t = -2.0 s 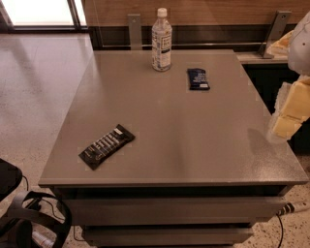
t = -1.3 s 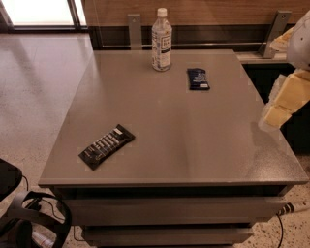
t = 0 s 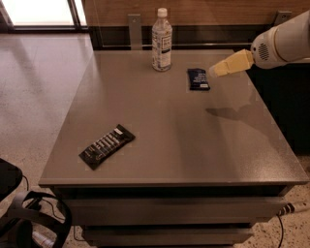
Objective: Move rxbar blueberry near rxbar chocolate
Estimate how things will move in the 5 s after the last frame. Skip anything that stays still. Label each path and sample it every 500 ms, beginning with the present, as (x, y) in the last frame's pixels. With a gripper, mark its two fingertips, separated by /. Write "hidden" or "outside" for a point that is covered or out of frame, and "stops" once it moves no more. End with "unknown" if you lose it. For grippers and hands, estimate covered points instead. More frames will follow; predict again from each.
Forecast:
blue rxbar blueberry bar: (198, 79) (198, 79) (198, 79) (198, 79) (198, 79) (198, 79) (198, 79) (196, 80) (190, 84) (191, 83) (196, 74)
robot gripper: (212, 72)/(240, 59) (206, 73)/(234, 59) (189, 73)/(217, 59) (175, 79)/(204, 63) (167, 86)/(197, 68) (167, 87)/(196, 69) (167, 89)/(196, 69) (171, 86)/(192, 71) (177, 82)/(182, 76) (178, 80)/(183, 74) (182, 71)/(187, 65)

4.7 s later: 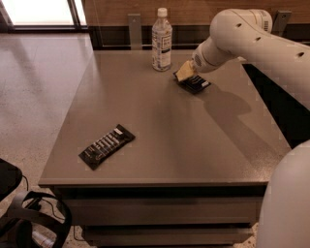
blue rxbar blueberry bar: (192, 81) (198, 70) (205, 67) (211, 66) (214, 71) (206, 76) (198, 81) (185, 90) (166, 104) (157, 121) (157, 129)
robot gripper: (178, 78)/(184, 72) (184, 68)/(189, 62) (189, 64)/(194, 58) (194, 64)/(200, 58) (197, 70)/(202, 62) (189, 75)/(194, 66) (180, 81)/(186, 71) (168, 91)/(173, 80) (147, 106)/(153, 94) (138, 125)/(143, 114) (138, 134)/(144, 122)

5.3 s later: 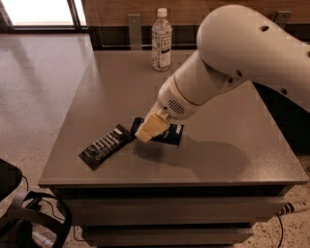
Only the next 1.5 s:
blue rxbar blueberry bar: (157, 132) (158, 129) (157, 133) (155, 140)
robot gripper: (138, 138)/(144, 125) (139, 135)/(145, 123) (138, 139)/(152, 118) (134, 147)/(158, 115)

